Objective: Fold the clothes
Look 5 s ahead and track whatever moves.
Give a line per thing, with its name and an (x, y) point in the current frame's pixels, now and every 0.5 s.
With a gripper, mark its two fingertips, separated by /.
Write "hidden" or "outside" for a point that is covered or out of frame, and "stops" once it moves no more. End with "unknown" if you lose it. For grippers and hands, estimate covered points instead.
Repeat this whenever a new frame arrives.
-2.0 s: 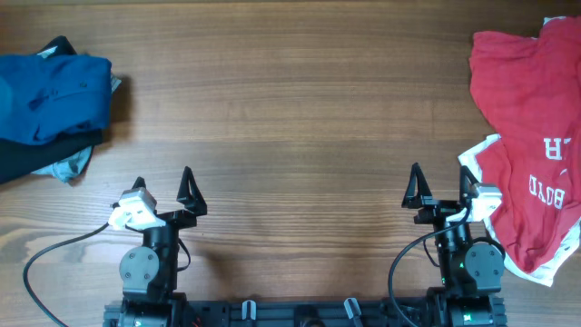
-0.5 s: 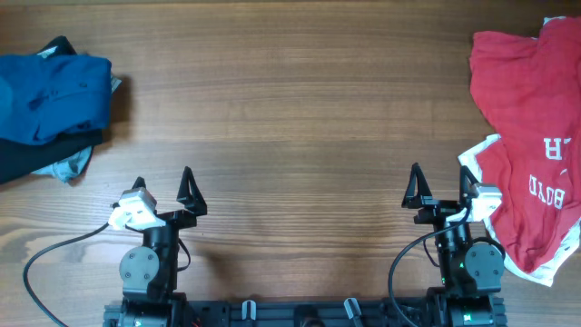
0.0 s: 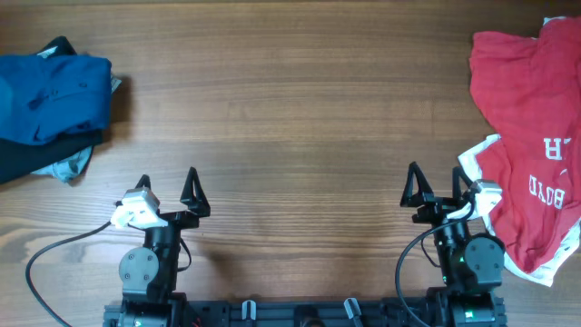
red soccer T-shirt: (534, 136) (534, 136) (534, 136) (534, 136) (534, 136) (534, 136) (534, 136) (532, 106) (485, 110) (428, 125) (423, 122)
white T-shirt with black print: (531, 186) (531, 186) (531, 186) (531, 186) (531, 186) (531, 186) (531, 186) (531, 186) (521, 186) (508, 186) (508, 186)
robot's left gripper: (148, 176)/(191, 169) (147, 148)/(193, 139) (159, 135)/(204, 126) (162, 137)/(206, 127) (162, 137)/(206, 127) (162, 137)/(206, 127) (162, 137)/(206, 127) (162, 137)/(206, 127) (161, 136)/(206, 127) (165, 134)/(209, 126) (268, 147)/(299, 138)
robot's right gripper: (414, 165)/(454, 168) (423, 137)/(474, 140) (463, 141)/(505, 157) (477, 159)/(500, 170) (480, 164)/(492, 170) (484, 166)/(494, 170) (484, 164)/(491, 167) (553, 80)/(554, 80) (323, 108)/(323, 108) (357, 78)/(400, 76) (439, 109)/(481, 128)

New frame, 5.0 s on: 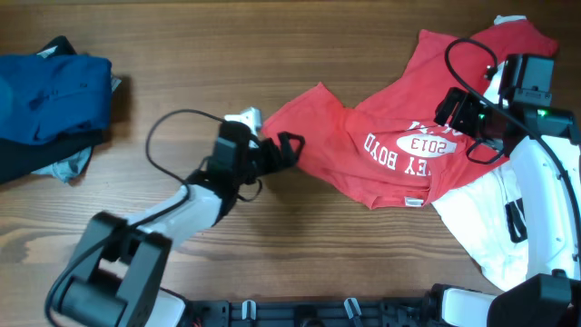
red soccer T-shirt: (423, 122) (423, 122) (423, 122) (423, 122) (423, 122) (423, 122) (394, 113) (357, 103) (321, 92) (313, 90) (313, 90)
robot's left gripper: (268, 147)/(299, 138) (306, 163)/(327, 159) (307, 149)/(307, 149) (278, 136)/(280, 136) (296, 160)/(334, 155) (313, 166)/(314, 166) (236, 89)/(236, 89) (207, 84)/(241, 66) (294, 128)/(332, 126) (294, 128)/(332, 125) (298, 116)/(332, 100)
robot's right gripper: (439, 109)/(481, 128) (439, 111)/(480, 131) (439, 112)/(480, 131) (439, 112)/(480, 132) (436, 114)/(477, 134) (436, 114)/(477, 134) (446, 116)/(490, 135) (473, 123)/(505, 144) (469, 111)/(470, 111) (565, 132)/(577, 142) (490, 98)/(505, 111)

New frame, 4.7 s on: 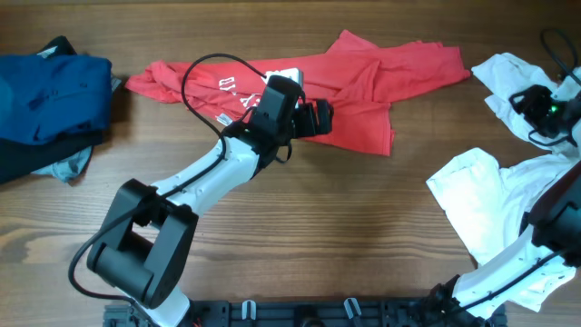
red soccer T-shirt: (313, 90) (313, 90) (313, 90) (313, 90) (313, 90) (313, 90) (313, 90) (312, 90) (295, 92) stops
robot's left gripper: (295, 114)/(334, 111) (307, 122)/(336, 98) (304, 105)/(312, 97) (300, 109)/(302, 107) (235, 143)/(235, 143) (267, 118)/(304, 101) (307, 116)/(344, 127) (316, 127)/(316, 127) (204, 136)/(204, 136) (191, 123)/(222, 110) (240, 146)/(269, 144)
robot's right gripper: (512, 98)/(526, 111) (477, 97)/(494, 109) (475, 99)/(492, 111) (475, 99)/(491, 112) (477, 101)/(494, 113) (476, 103)/(493, 116) (475, 105)/(492, 117) stops

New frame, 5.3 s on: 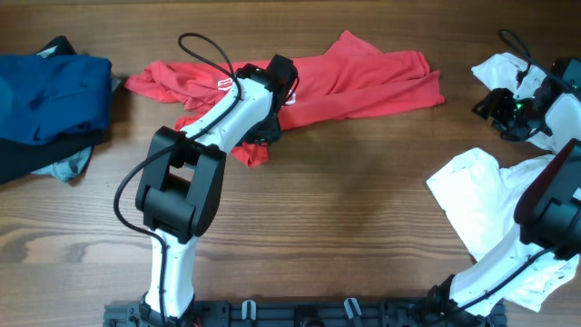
red soccer T-shirt: (290, 92) (292, 93) (295, 97) (293, 101) (292, 102) (292, 102) (292, 102) (292, 102) (292, 102) (295, 100) (317, 89)
robot's left gripper: (239, 141)/(261, 139) (247, 145)/(247, 145) (206, 139)/(206, 139) (172, 140)/(172, 140) (172, 136)/(173, 136) (173, 132)/(173, 132) (174, 126)/(174, 126) stops
robot's right gripper: (474, 109)/(492, 122) (474, 109)/(492, 122) (455, 90)/(474, 97) (394, 111)/(416, 113) (389, 111)/(405, 115) (400, 117)/(409, 120) (400, 115)/(411, 118) (401, 113)/(412, 117) (399, 112)/(410, 115) (402, 118)/(404, 118) (412, 118)/(412, 118)

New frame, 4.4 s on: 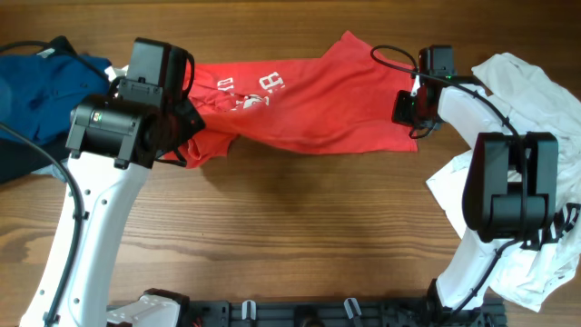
red soccer T-shirt: (292, 102) (314, 91) (336, 80) (330, 83) (323, 87) (322, 90) (323, 93) (320, 95) (309, 98) (311, 91) (322, 81)
robot's left gripper: (175, 125)/(175, 125) (175, 124)/(175, 124) (146, 84)/(146, 84) (175, 25)/(175, 25) outside (223, 130)/(223, 130) (232, 172)/(270, 169) (211, 171)/(228, 163) (221, 168)/(222, 168) (133, 101)/(133, 101) (147, 42)/(147, 42)
robot's right gripper: (403, 118)/(404, 118) (410, 122)/(410, 122) (545, 3)/(545, 3) (503, 0)/(503, 0) outside (463, 100)/(463, 100) (463, 96)/(463, 96) (463, 95)/(463, 95) (463, 95)/(463, 95) (517, 46)/(517, 46) (516, 7)/(517, 7)

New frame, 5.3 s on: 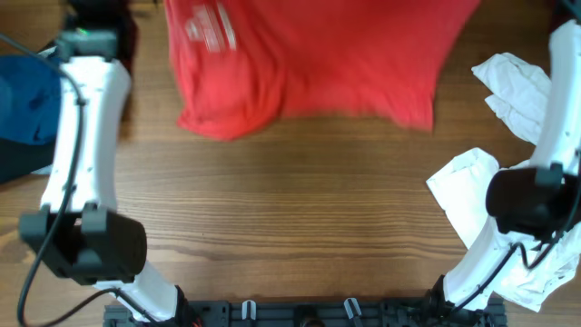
red soccer T-shirt: (313, 44) (318, 73) (313, 102) (309, 123) (309, 106) (309, 102) (309, 102) (308, 102) (306, 102) stops
robot's left gripper: outside (206, 109)/(206, 109) (204, 211)/(204, 211) (167, 214)/(167, 214) (171, 137)/(171, 137) (174, 140)/(188, 124) (174, 179)/(188, 166) (173, 177)/(184, 166) (159, 183)/(159, 183) (138, 161)/(142, 160) (147, 172)/(164, 165)
robot's right gripper: outside (495, 75)/(495, 75) (468, 180)/(468, 180) (480, 194)/(480, 194) (466, 125)/(466, 125) (447, 116)/(457, 120) (410, 119)/(420, 121) (411, 130)/(417, 131) (413, 139)/(416, 140) stops

